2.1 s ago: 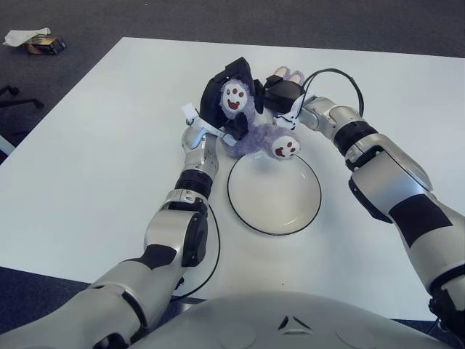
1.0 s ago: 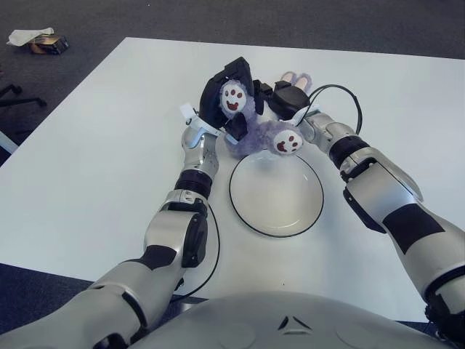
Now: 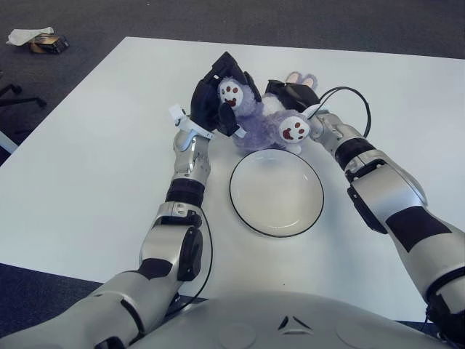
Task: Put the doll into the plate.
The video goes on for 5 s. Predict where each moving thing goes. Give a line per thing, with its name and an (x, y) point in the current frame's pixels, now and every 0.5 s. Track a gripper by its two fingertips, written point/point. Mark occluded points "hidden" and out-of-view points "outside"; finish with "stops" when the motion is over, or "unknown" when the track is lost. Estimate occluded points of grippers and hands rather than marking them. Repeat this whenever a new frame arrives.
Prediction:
purple plush rabbit doll: (271, 113) (283, 108) (291, 100) (297, 94) (300, 95) (301, 101) (305, 114) (310, 135) (316, 153) (318, 167) (318, 178)
left gripper: (225, 106)/(245, 80) (214, 113)/(223, 44) (196, 108)/(194, 39) (198, 108)/(192, 49) (201, 105)/(199, 59) (206, 101)/(211, 71) (213, 101)/(219, 78) (216, 103)/(222, 84) stops
right gripper: (283, 121)/(264, 103) (298, 120)/(283, 98) (306, 113)/(288, 93) (311, 108)/(292, 85) (311, 106)/(290, 82) (309, 107)/(282, 82) (306, 115)/(276, 86) (304, 135)/(271, 105) (305, 149)/(271, 119) (304, 161)/(269, 133) (305, 167)/(268, 142)

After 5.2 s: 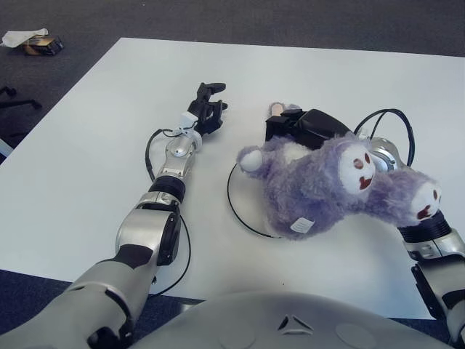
purple plush rabbit doll: (318, 182) (324, 189) (308, 193) (304, 193) stops
left gripper: (219, 103)/(225, 87) (222, 103)/(225, 85) (226, 104)/(227, 84) (228, 104)/(228, 84) (229, 103)/(229, 84) (230, 103)/(230, 84) (231, 103)/(231, 84) (232, 103)/(231, 84) (230, 107)/(230, 89) (225, 109)/(229, 93) (219, 109)/(224, 97)
right gripper: (305, 169)/(268, 145) (308, 175)/(267, 150) (309, 179)/(259, 149) (309, 179)/(255, 142) (309, 176)/(255, 132) (315, 159)/(268, 107) (336, 115)/(296, 63) (350, 104)/(315, 56) (347, 123)/(327, 84) (330, 138)/(326, 114) (327, 132)/(329, 119)

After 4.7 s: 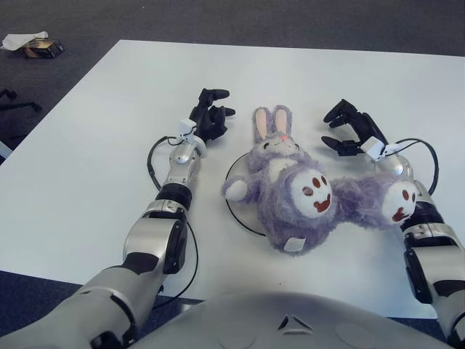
purple plush rabbit doll: (301, 192) (301, 192) (298, 190) (293, 188) (290, 187) (290, 187) (292, 187) (297, 190) (300, 193) stops
left gripper: (222, 108)/(229, 94) (217, 110)/(221, 100) (208, 113)/(211, 103) (203, 117)/(207, 106) (200, 120)/(205, 109) (200, 121)/(206, 111) (203, 121)/(209, 112) (207, 118)/(213, 109) (210, 120)/(217, 111) (211, 126)/(217, 115) (210, 130)/(216, 118)
right gripper: (323, 139)/(324, 121) (330, 127)/(332, 118) (337, 120)/(339, 113) (342, 120)/(344, 112) (344, 120)/(347, 112) (346, 118)/(349, 113) (350, 120)/(352, 114) (356, 122)/(358, 118) (356, 128)/(358, 124) (356, 132)/(359, 128) (357, 135)/(361, 131)

